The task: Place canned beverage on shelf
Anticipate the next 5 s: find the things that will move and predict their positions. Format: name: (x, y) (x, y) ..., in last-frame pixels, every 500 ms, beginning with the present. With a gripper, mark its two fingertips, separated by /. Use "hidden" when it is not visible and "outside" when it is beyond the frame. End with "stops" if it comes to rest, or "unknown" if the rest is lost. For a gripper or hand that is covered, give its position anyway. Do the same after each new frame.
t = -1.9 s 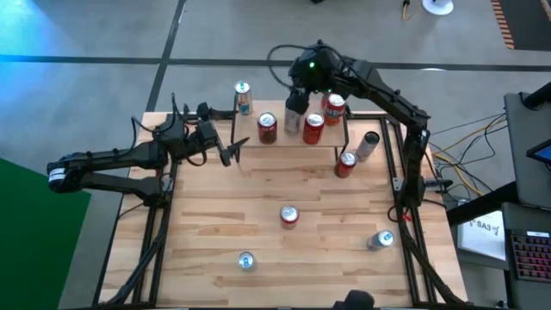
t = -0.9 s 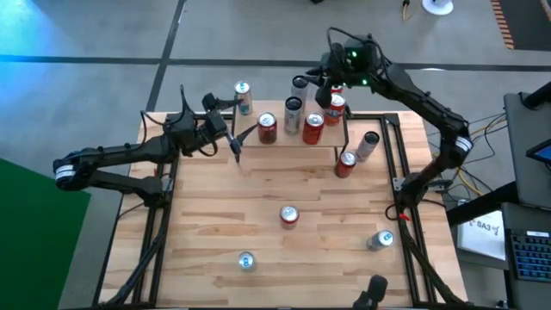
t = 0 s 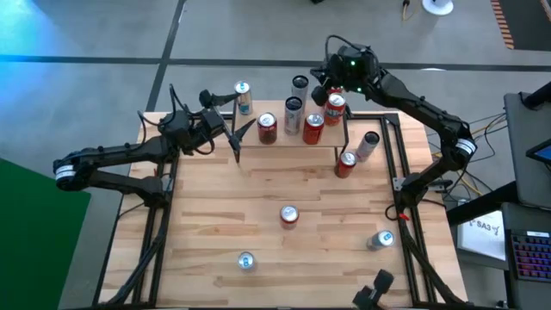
robot's right gripper: (310, 71)/(310, 71) (312, 73)/(312, 73) (303, 75)/(303, 75) (302, 77)/(302, 77) (300, 83)/(300, 83) (298, 85)/(298, 84) (302, 78)/(302, 78) (303, 89)/(303, 89) (301, 114)/(301, 114) (295, 119)/(295, 119) (295, 113)/(295, 113)

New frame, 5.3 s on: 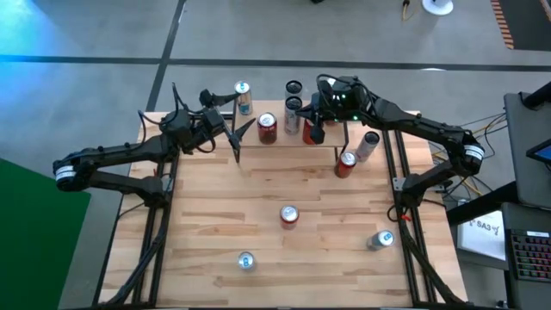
robot's left gripper: (241, 95)/(255, 118) (241, 94)/(255, 117) (242, 95)/(255, 118) (242, 95)/(255, 118) (242, 95)/(255, 118) (242, 96)/(256, 119) (254, 120)/(262, 145) (269, 166)/(269, 193) (282, 188)/(285, 214) (294, 199)/(295, 224) (293, 200)/(294, 223)
robot's right gripper: (296, 112)/(296, 112) (297, 109)/(297, 109) (299, 108)/(299, 108) (293, 110)/(293, 110) (295, 108)/(295, 108) (314, 111)/(314, 111) (323, 139)/(323, 139) (326, 177)/(326, 177) (342, 196)/(342, 196) (351, 195)/(351, 195) (349, 198)/(349, 198)

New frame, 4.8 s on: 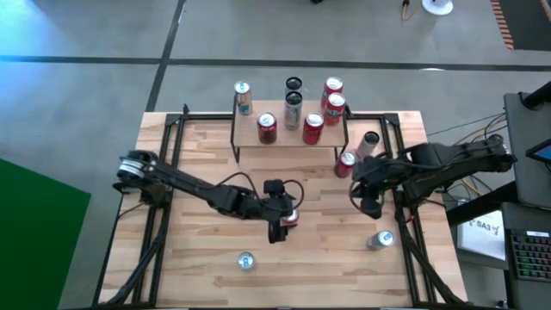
red soda can: (289, 218) (289, 218) (289, 218) (289, 215) (285, 205) (284, 200) (284, 199) (283, 199) (296, 175) (329, 146) (342, 140)
robot's left gripper: (295, 199)/(296, 223) (291, 200)/(293, 224) (293, 202)/(295, 224) (294, 203)/(295, 221) (289, 192)/(288, 212) (288, 188)/(287, 209) (289, 186)/(288, 206) (290, 184)/(290, 208) (277, 168)/(276, 198) (252, 145)/(258, 174) (245, 130)/(254, 158)
robot's right gripper: (350, 196)/(350, 196) (348, 199)/(348, 199) (346, 199)/(346, 199) (334, 201)/(334, 201) (312, 197)/(312, 196) (300, 208)/(298, 196) (283, 215)/(281, 191) (279, 211)/(277, 193) (284, 190)/(285, 172) (319, 141)/(331, 131) (332, 140)/(345, 134)

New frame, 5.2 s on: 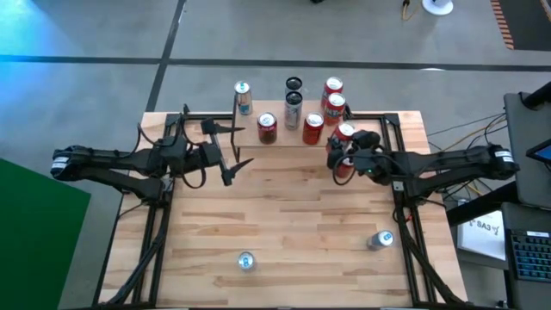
robot's right gripper: (330, 138)/(343, 132) (328, 136)/(342, 130) (328, 132)/(343, 127) (329, 131)/(343, 127) (326, 131)/(345, 126) (327, 129)/(345, 125) (327, 127)/(346, 124) (327, 128)/(346, 124) (326, 128)/(345, 124) (326, 125)/(346, 120) (324, 117)/(344, 111)

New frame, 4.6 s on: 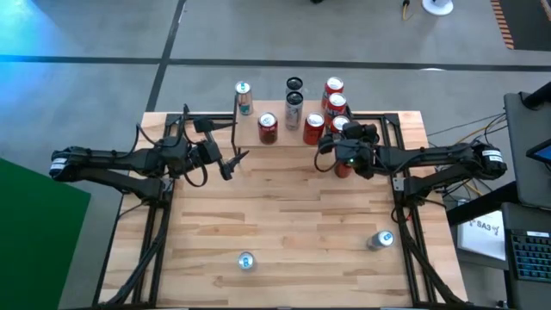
robot's left gripper: (238, 124)/(249, 149) (238, 124)/(248, 150) (243, 131)/(252, 157) (259, 140)/(266, 167) (269, 145)/(276, 170) (267, 142)/(275, 164) (266, 141)/(275, 164) (266, 141)/(275, 164) (266, 141)/(275, 164) (266, 141)/(275, 164) (268, 150)/(275, 174)
robot's right gripper: (326, 124)/(346, 119) (324, 114)/(344, 108) (320, 110)/(341, 100) (301, 139)/(310, 121) (313, 152)/(316, 142) (326, 158)/(326, 157) (340, 150)/(340, 150) (341, 141)/(341, 141) (341, 137)/(341, 137) (341, 134)/(341, 134) (332, 150)/(332, 150)

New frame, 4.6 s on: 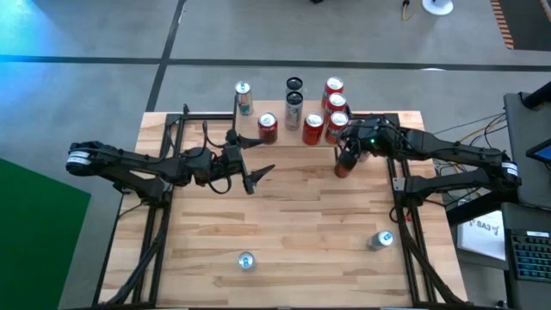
slim silver can with blue tab: (246, 262) (246, 262) (246, 262) (246, 262) hidden hidden hidden hidden (246, 266) (245, 264) (243, 250)
robot's left gripper: (266, 141)/(275, 164) (268, 155)/(274, 179) (277, 182)/(278, 210) (264, 211)/(266, 238) (254, 241)/(256, 268) (256, 240)/(260, 269) (251, 241)/(257, 269) (244, 244)/(251, 270) (246, 248)/(253, 273) (246, 249)/(252, 270) (247, 242)/(250, 256)
robot's right gripper: (339, 138)/(340, 138) (332, 154)/(332, 154) (330, 173)/(330, 173) (330, 181)/(330, 181) (329, 181)/(329, 181) (329, 181)/(329, 181) (326, 182)/(326, 182) (322, 185)/(322, 185) stops

